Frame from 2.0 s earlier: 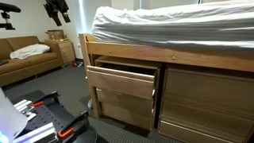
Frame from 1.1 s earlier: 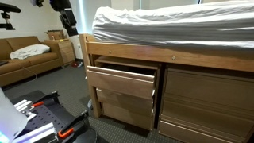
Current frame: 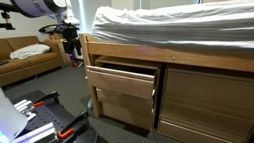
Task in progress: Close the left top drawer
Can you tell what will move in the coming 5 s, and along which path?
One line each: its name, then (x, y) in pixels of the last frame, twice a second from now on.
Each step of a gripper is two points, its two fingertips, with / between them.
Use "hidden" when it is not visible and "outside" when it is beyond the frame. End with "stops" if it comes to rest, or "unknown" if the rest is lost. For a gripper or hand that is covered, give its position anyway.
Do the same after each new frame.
gripper: (74, 59)/(80, 55) (74, 65)/(82, 59) (80, 69)/(89, 63) (87, 72)/(95, 65) (87, 71)/(95, 65) (88, 71)/(95, 64) (89, 70)/(96, 63) (86, 74)/(93, 68) (93, 70)/(99, 62) (93, 68)/(99, 60) (92, 71)/(98, 63)

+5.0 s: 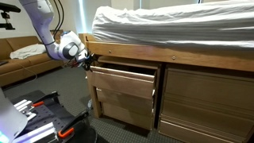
gripper: (92, 71)/(98, 63) (93, 74)/(99, 67) (95, 77)/(101, 70) (91, 74)/(99, 69) (79, 68)/(88, 66) (80, 72)/(89, 69) (81, 74)/(89, 71) (85, 72)/(93, 68) (87, 72)/(94, 67) (89, 71)/(96, 65) (90, 71)/(97, 65)

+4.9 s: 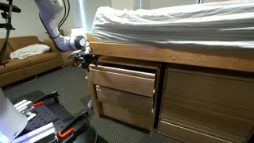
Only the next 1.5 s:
wooden drawer: (122, 78) (125, 76) (128, 73) (128, 73)
gripper: (90, 71)/(96, 65) (94, 73)/(100, 67) (96, 82)/(102, 77) (91, 84)/(98, 80)

